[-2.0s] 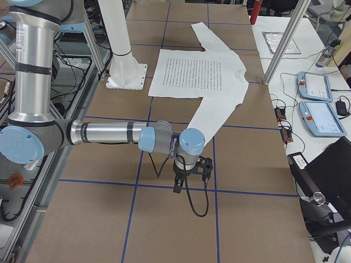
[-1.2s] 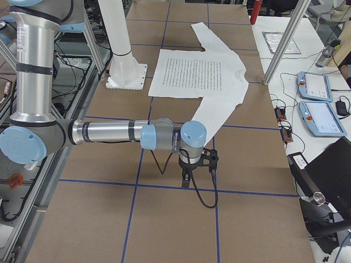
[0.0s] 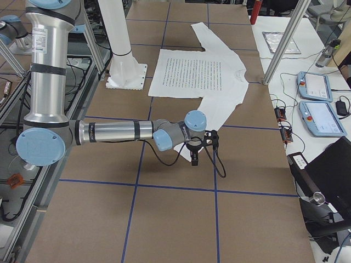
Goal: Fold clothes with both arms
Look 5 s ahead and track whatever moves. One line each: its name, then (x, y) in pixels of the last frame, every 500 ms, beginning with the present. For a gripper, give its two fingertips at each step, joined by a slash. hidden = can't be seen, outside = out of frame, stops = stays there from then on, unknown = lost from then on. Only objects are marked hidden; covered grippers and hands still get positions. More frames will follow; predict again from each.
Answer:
robot's right gripper: (193, 146)/(194, 162) (191, 144)/(192, 159) (191, 146)/(192, 160) (189, 147)/(190, 162) (187, 151)/(187, 165) (186, 152)/(186, 166) (186, 154)/(186, 164) (187, 153)/(187, 156) (190, 147)/(190, 148) (201, 118)/(201, 118) (218, 70)/(218, 71)

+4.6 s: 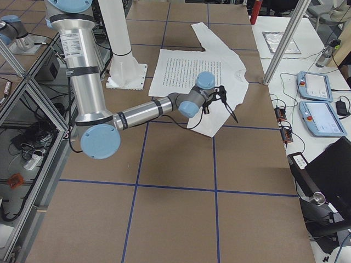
white long-sleeved printed shirt: (206, 79) (205, 75) (203, 72) stops
robot's left gripper: outside outside outside/(204, 0) outside/(204, 1) outside/(205, 1) outside/(206, 1) (209, 1)/(208, 6) (201, 12)/(202, 16) (198, 16)/(199, 21) (198, 17)/(198, 22) (197, 18)/(198, 23)
robot's right gripper: (206, 106)/(206, 106) (221, 60)/(221, 60) (216, 35)/(216, 36) (211, 44)/(211, 44) (210, 42)/(210, 42) (210, 35)/(211, 41) (212, 33)/(213, 43) (218, 47)/(219, 56) (217, 66)/(219, 76) (216, 71)/(218, 81) (215, 77)/(218, 88)

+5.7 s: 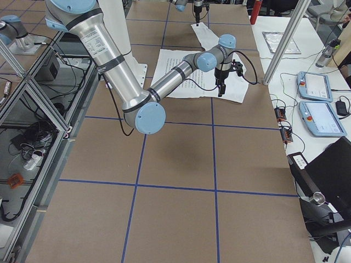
robot's left gripper: (196, 21)/(197, 26) (195, 22)/(196, 27) (195, 23)/(196, 27) (195, 24)/(196, 27) (195, 26)/(195, 27) (196, 26)/(196, 26) (204, 26)/(204, 26) (219, 27)/(219, 27) (225, 30)/(225, 30) (212, 36)/(212, 36) (209, 44)/(209, 44)
robot's right gripper: (217, 86)/(220, 96) (217, 85)/(220, 96) (216, 83)/(219, 94) (216, 82)/(219, 93) (217, 83)/(220, 94) (217, 84)/(219, 95) (215, 90)/(217, 101) (213, 99)/(215, 111) (208, 110)/(210, 122) (207, 112)/(209, 124) (207, 113)/(208, 125)

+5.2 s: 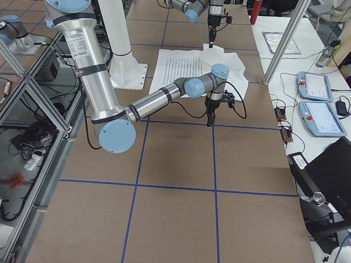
robot's left gripper: (210, 49)/(210, 49) (206, 61)/(206, 61) (201, 71)/(201, 71) (197, 74)/(197, 75) (197, 71)/(198, 75) (198, 63)/(199, 67) (193, 47)/(193, 52) (187, 36)/(186, 41) (185, 34)/(184, 39) stops
robot's right gripper: (207, 114)/(209, 126) (208, 115)/(209, 127) (208, 114)/(209, 126) (208, 113)/(210, 125) (209, 112)/(211, 124) (202, 102)/(202, 114) (183, 93)/(181, 104) (166, 90)/(163, 99) (156, 90)/(153, 99) (152, 90)/(149, 99) (151, 90)/(149, 97)

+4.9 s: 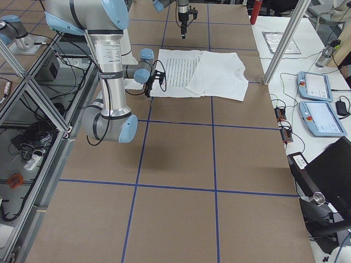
robot's left gripper: (185, 34)/(184, 39) (185, 34)/(184, 39) (185, 34)/(184, 39) (185, 34)/(183, 39) (185, 34)/(183, 39) (181, 33)/(181, 38) (171, 42)/(171, 47) (166, 45)/(167, 51) (162, 47)/(163, 51) (160, 48)/(160, 52) (160, 49)/(160, 52)
robot's right gripper: (151, 90)/(149, 97) (151, 91)/(150, 96) (151, 93)/(150, 94) (151, 93)/(150, 95) (151, 93)/(151, 93) (152, 90)/(152, 90) (153, 89)/(153, 89) stops

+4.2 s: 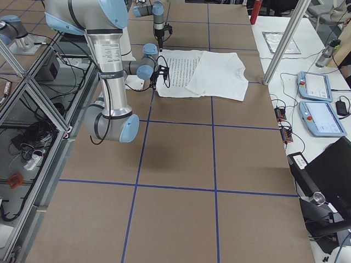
white long-sleeved printed shirt: (201, 75) (201, 75) (201, 75) (201, 75) (201, 74) (201, 74) (201, 74) (200, 75) (197, 75) (190, 76) (185, 76)
robot's left gripper: (160, 48)/(161, 52) (160, 49)/(160, 52) (160, 49)/(160, 52) (160, 49)/(160, 53) (160, 50)/(160, 53) (160, 51)/(160, 52) (159, 50)/(159, 50) (157, 47)/(158, 47) (155, 44)/(155, 44) (145, 40)/(145, 40) (139, 36)/(139, 36)
robot's right gripper: (155, 89)/(155, 89) (155, 89)/(155, 89) (155, 89)/(155, 90) (155, 90)/(155, 90) (155, 90)/(155, 90) (155, 90)/(155, 90) (156, 89)/(156, 90) (159, 89)/(159, 89) (154, 89)/(154, 89) (141, 81)/(141, 82) (140, 75)/(140, 75)

